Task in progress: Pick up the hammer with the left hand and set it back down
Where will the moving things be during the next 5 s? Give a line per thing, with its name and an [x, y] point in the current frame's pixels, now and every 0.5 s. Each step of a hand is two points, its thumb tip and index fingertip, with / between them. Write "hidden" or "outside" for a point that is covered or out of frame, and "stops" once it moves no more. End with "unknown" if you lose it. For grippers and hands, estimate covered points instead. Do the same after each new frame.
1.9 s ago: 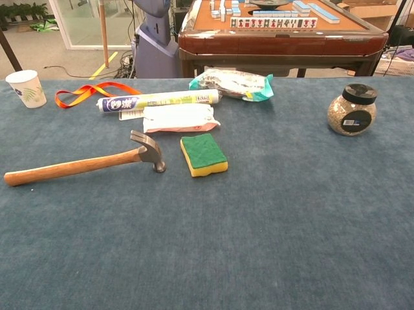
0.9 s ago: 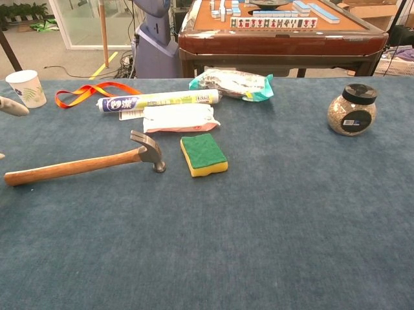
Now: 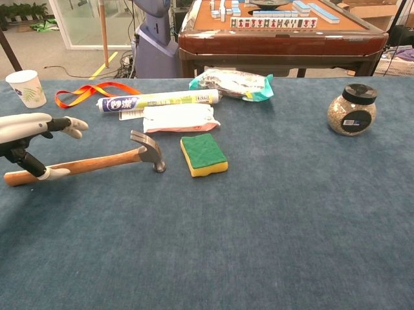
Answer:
claw hammer with wooden handle: [90, 162] [90, 162] [90, 162] [90, 162] [90, 162] [90, 162] [90, 162] [90, 162] [89, 161] [93, 154] [98, 140]
left robot hand: [70, 171]/[88, 127] [86, 175]/[102, 136] [93, 170]/[105, 144] [97, 170]/[105, 151] [98, 168]/[104, 152] [100, 169]/[103, 156] [101, 169]/[103, 157] [99, 168]/[102, 156] [97, 167]/[101, 156] [103, 158]/[106, 147] [106, 144]/[111, 133]

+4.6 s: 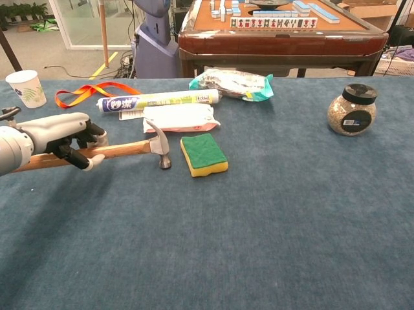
claw hammer with wooden handle: [94, 152] [100, 138] [115, 128] [127, 120] [141, 110] [148, 122] [148, 115] [141, 126] [124, 92] [103, 112] [88, 136]
left robot hand: [104, 156]/[107, 145] [107, 141]/[113, 130] [118, 132]/[124, 120] [128, 125]/[137, 112] [142, 115]/[148, 102] [152, 129]/[159, 116] [151, 121]/[159, 108] [148, 132]/[155, 120] [125, 98]/[135, 84] [109, 117]/[117, 104] [91, 128]/[102, 112]

